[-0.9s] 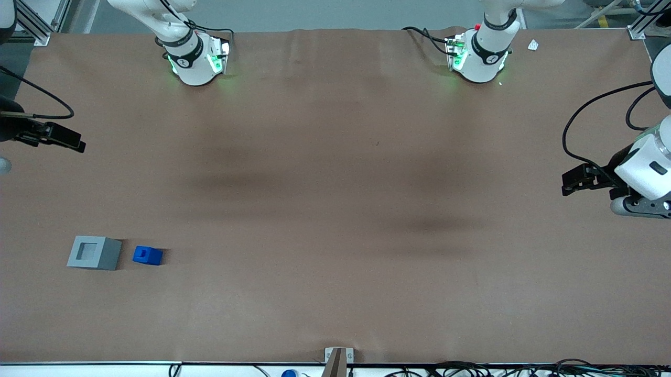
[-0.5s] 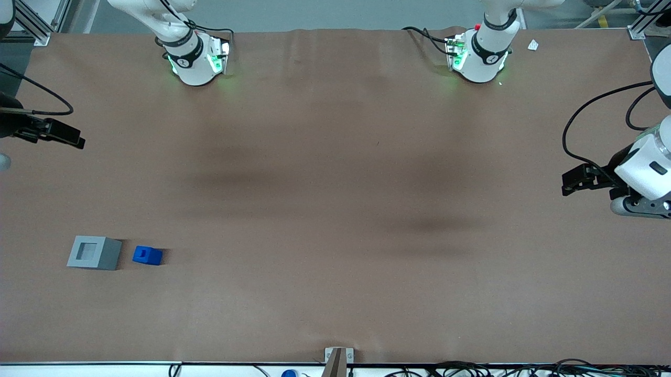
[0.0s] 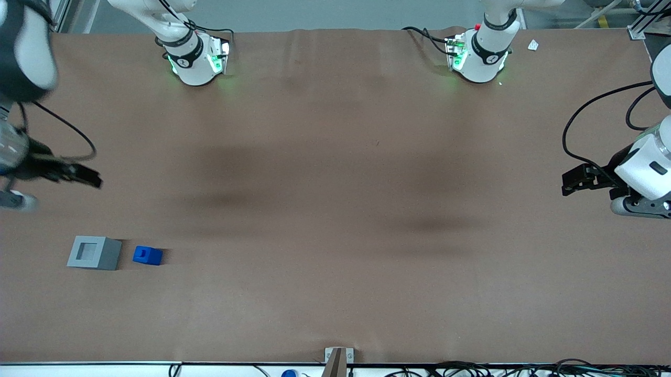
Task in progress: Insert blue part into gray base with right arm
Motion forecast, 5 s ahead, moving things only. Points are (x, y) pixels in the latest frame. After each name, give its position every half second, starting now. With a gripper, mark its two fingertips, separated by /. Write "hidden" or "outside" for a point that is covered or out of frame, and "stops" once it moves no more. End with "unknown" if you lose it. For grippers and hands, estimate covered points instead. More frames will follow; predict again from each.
blue block part: (148, 256) (148, 256) (148, 256) (148, 256) (148, 256) (135, 251) (98, 246) (79, 248) stops
gripper: (60, 178)/(99, 183) (115, 223)/(146, 227) (129, 237)/(157, 241) (128, 244)/(156, 248) (134, 248)/(155, 251) (130, 244)/(146, 246) (76, 241)/(93, 240) (66, 243)/(83, 243) stops

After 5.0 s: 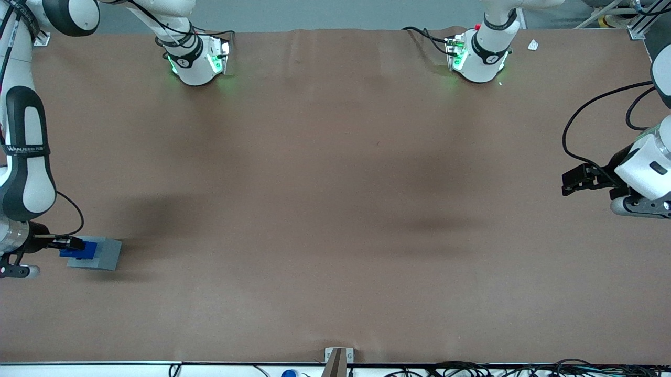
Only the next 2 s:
gripper: (66, 244)/(82, 245) (68, 246)/(84, 247) (66, 247)/(87, 248) (58, 240)/(87, 242) (19, 183)/(56, 187)

